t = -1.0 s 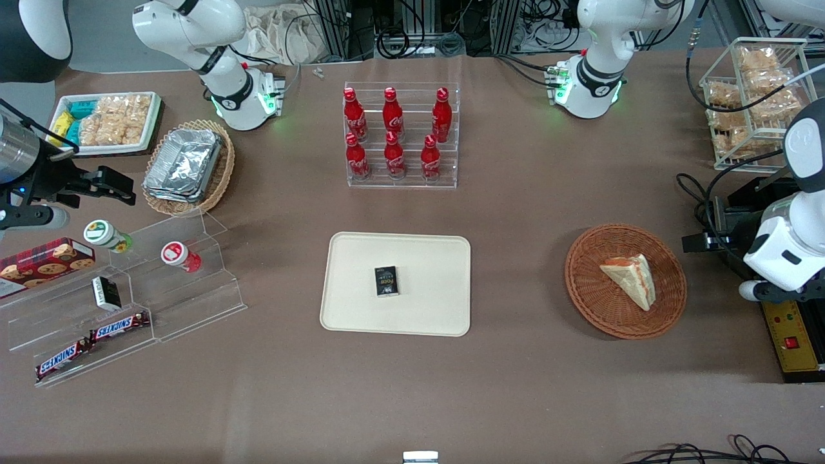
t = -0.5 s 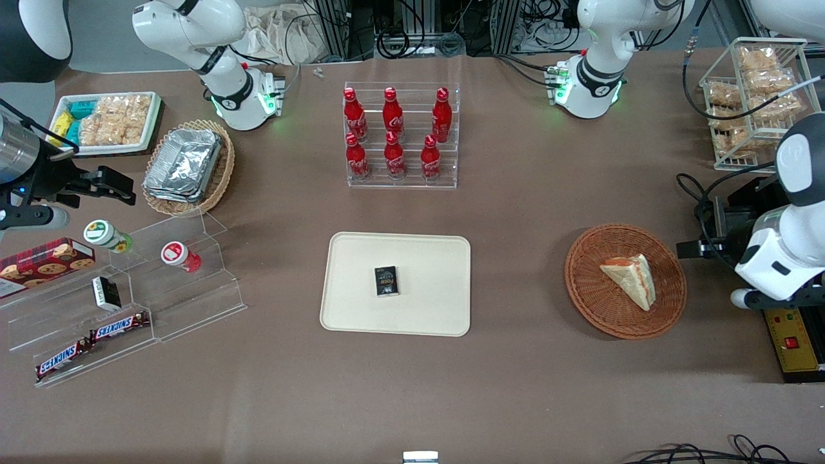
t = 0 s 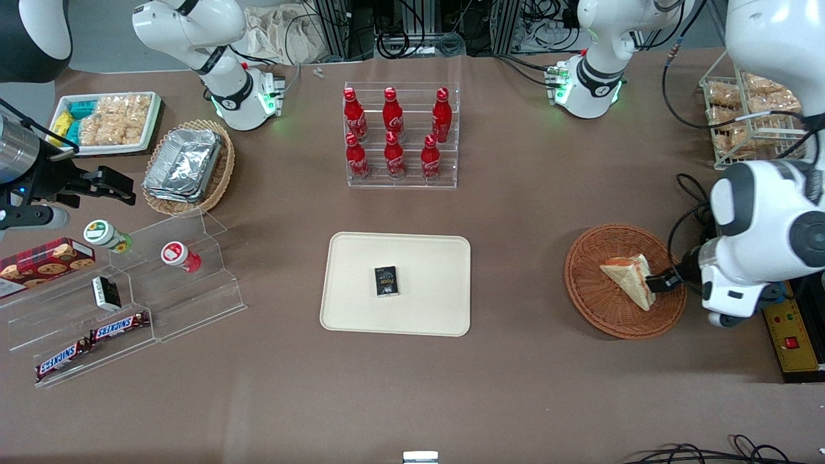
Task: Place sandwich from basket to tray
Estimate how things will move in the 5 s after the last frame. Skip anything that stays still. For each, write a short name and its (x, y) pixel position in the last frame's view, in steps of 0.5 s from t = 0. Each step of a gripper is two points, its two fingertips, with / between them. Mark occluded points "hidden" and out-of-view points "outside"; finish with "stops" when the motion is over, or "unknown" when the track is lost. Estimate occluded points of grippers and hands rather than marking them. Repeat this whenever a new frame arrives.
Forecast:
triangular sandwich: (630, 278) (630, 278) (630, 278) (623, 280) (605, 282) (569, 280) hidden hidden (449, 281) stops
gripper: (654, 287)/(687, 266) (636, 287)/(662, 264) (629, 286)/(653, 263) (631, 287)/(639, 276) (644, 285)/(650, 278) (571, 280)/(578, 276) (461, 281)/(468, 280) (447, 275)/(455, 274) (435, 285)/(466, 284) (490, 285)/(530, 279) (590, 232)/(634, 225)

